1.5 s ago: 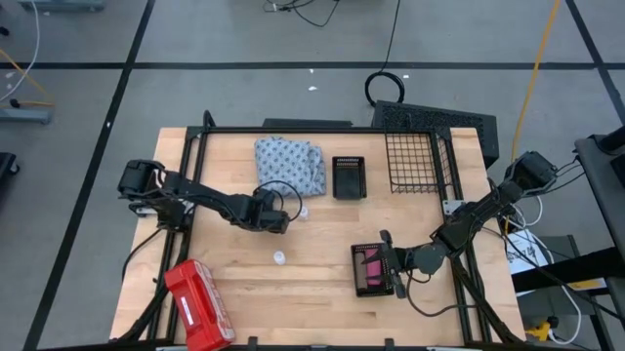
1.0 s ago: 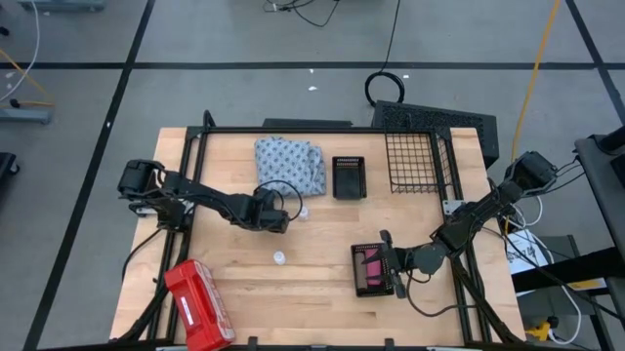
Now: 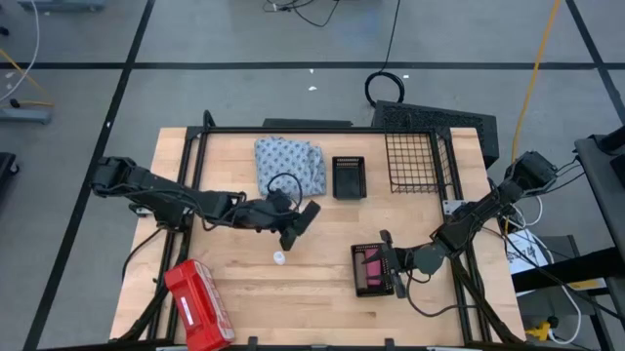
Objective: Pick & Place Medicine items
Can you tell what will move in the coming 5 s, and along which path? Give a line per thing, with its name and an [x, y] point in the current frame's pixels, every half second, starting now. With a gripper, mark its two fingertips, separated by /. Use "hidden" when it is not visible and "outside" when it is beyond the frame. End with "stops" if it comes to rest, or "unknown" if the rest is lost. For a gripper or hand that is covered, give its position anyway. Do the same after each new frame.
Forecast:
dark medicine bottle: [307, 216] [318, 228] [330, 240] [339, 250] [339, 250] [339, 250] [339, 251] [339, 251] [353, 250] [374, 254] [378, 258]
robot's left gripper: [305, 218]/[309, 224] [321, 224]/[322, 234] [338, 241]/[337, 254] [339, 246]/[336, 261] [339, 248]/[335, 262] [339, 247]/[336, 261] [339, 246]/[336, 260] [339, 247]/[336, 260] [333, 234]/[330, 249] [327, 224]/[327, 238] [327, 223]/[327, 237]
robot's right gripper: [365, 277]/[362, 264] [361, 268]/[359, 255] [352, 248]/[352, 236] [349, 249]/[349, 235] [350, 259]/[346, 235] [345, 256]/[341, 234] [340, 257]/[337, 237] [339, 252]/[338, 243] [348, 255]/[348, 248] [368, 256]/[368, 249] [365, 259]/[366, 253]

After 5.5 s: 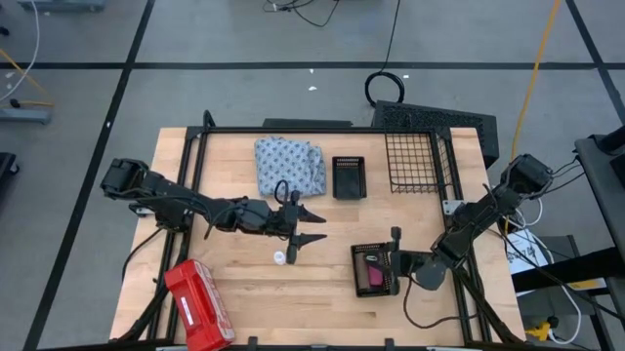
dark medicine bottle: [378, 260] [374, 270] [372, 276] [375, 278] [374, 279] [374, 279] [371, 275] [368, 273] [367, 272] [366, 272] [364, 265]
black plastic basket: [372, 269] [372, 269] [372, 269] [372, 269] [372, 269] [372, 269] [367, 267] [363, 266] [363, 266] [362, 266] [361, 260]
pink medicine bottle: [375, 267] [376, 267] [376, 266] [376, 266] [376, 266] [376, 266] [370, 263] [366, 261] [366, 261] [366, 261] [365, 255]
robot's right gripper: [366, 263]/[366, 254] [367, 281]/[365, 266] [372, 294]/[368, 281] [381, 307]/[372, 294] [370, 296]/[366, 280] [390, 287]/[390, 276] [378, 273]/[379, 264] [367, 270]/[366, 260] [356, 259]/[356, 249] [372, 304]/[367, 293] [369, 300]/[366, 289]

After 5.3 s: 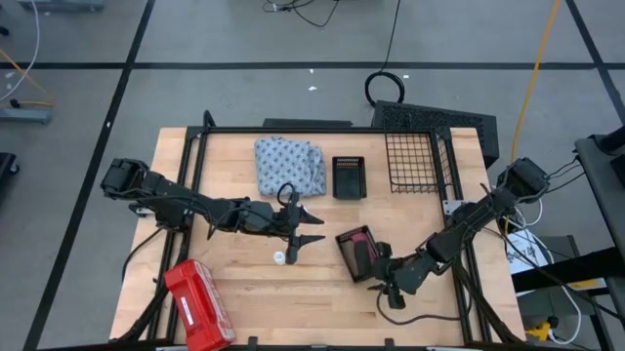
dark medicine bottle: [362, 257] [362, 256] [362, 254] [363, 252] [366, 249] [367, 251] [369, 255] [365, 272] [367, 276] [369, 280] [369, 281]
black plastic basket: [359, 253] [359, 252] [359, 250] [360, 248] [364, 245] [365, 247] [366, 251] [363, 268] [365, 272] stops
pink medicine bottle: [364, 250] [364, 248] [364, 247] [365, 245] [368, 242] [370, 244] [372, 248] [368, 265] [370, 268] stops
robot's left gripper: [325, 224]/[325, 237] [324, 224]/[324, 238] [324, 224]/[324, 238] [324, 224]/[324, 238] [324, 224]/[324, 238] [324, 224]/[324, 238] [324, 224]/[324, 238] [324, 224]/[324, 238] [324, 224]/[324, 238] [324, 225]/[324, 238] [281, 198]/[286, 209]
robot's right gripper: [367, 287]/[365, 276] [371, 279]/[369, 268] [378, 273]/[376, 263] [377, 270]/[376, 263] [378, 269]/[377, 267] [379, 271]/[379, 270] [381, 277]/[381, 276] [381, 293]/[381, 293] [385, 298]/[385, 296] [384, 299]/[382, 293] [388, 291]/[385, 285]

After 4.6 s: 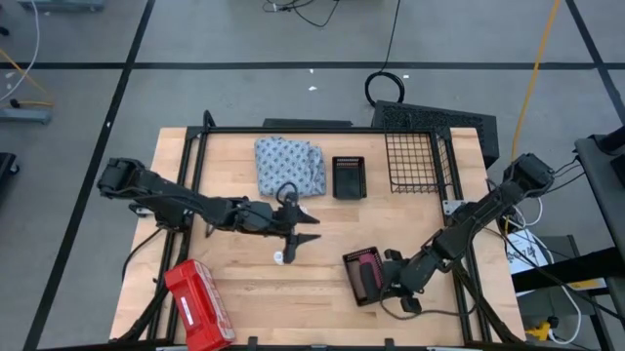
white medicine bottle: hidden [246, 214] [246, 214] [246, 214] [246, 214] [246, 214] [246, 213] [248, 212] [250, 212] [256, 214] [283, 215]
robot's left gripper: [320, 222]/[321, 235] [273, 199]/[279, 209] [249, 207]/[255, 216] [239, 212]/[245, 222] [231, 216]/[239, 225] [234, 215]/[243, 225] [242, 214]/[250, 223] [247, 211]/[255, 220] [250, 209]/[258, 218] [253, 211]/[258, 217] [287, 217]/[290, 225]
robot's right gripper: [384, 298]/[382, 293] [386, 282]/[383, 276] [379, 264]/[377, 258] [379, 263]/[377, 258] [379, 263]/[377, 258] [378, 263]/[377, 258] [378, 263]/[377, 258] [378, 263]/[377, 258] [378, 263]/[377, 258] [378, 263]/[377, 258] [374, 257]/[374, 253]

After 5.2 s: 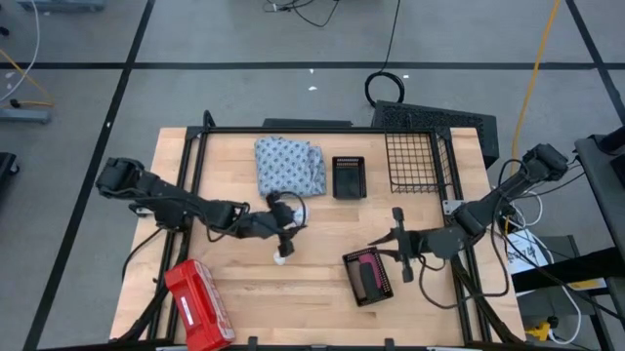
white medicine bottle: [298, 215] [321, 231] [321, 229] [321, 228] [321, 226] [321, 226] [321, 226] [322, 224] [331, 213] [339, 191] [348, 170]
robot's left gripper: [304, 216]/[307, 225] [327, 230]/[328, 240] [328, 231]/[329, 241] [326, 228]/[327, 237] [326, 227]/[327, 236] [324, 227]/[326, 237] [324, 227]/[325, 237] [323, 227]/[324, 237] [314, 212]/[316, 227] stops
robot's right gripper: [369, 249]/[369, 245] [345, 233]/[346, 228] [326, 241]/[327, 221] [322, 234]/[323, 217] [321, 233]/[319, 216] [320, 238]/[318, 222] [320, 233]/[319, 221] [320, 229]/[320, 221] [327, 216]/[328, 207] [336, 176]/[338, 169] [347, 164]/[351, 158]

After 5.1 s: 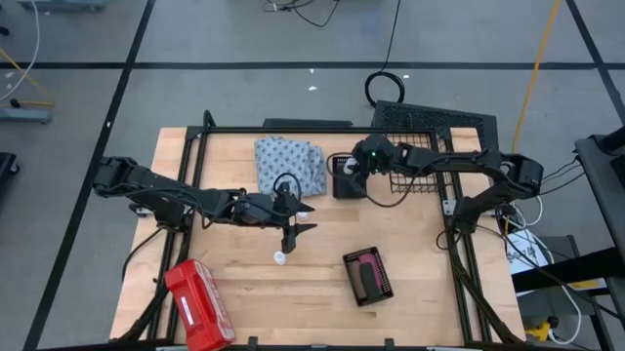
robot's left gripper: [315, 210]/[317, 225] [315, 210]/[317, 224] [315, 210]/[317, 224] [315, 210]/[317, 224] [315, 210]/[317, 224] [315, 210]/[317, 224] [317, 209]/[319, 223] [304, 213]/[306, 227] [286, 211]/[290, 223] [290, 213]/[294, 224] [302, 212]/[307, 223]
robot's right gripper: [348, 164]/[352, 158] [350, 165]/[354, 159] [353, 166]/[357, 159] [354, 168]/[358, 160] [351, 168]/[356, 160] [350, 170]/[357, 158] [351, 164]/[359, 151] [359, 213]/[358, 196] [371, 230]/[366, 212] stops

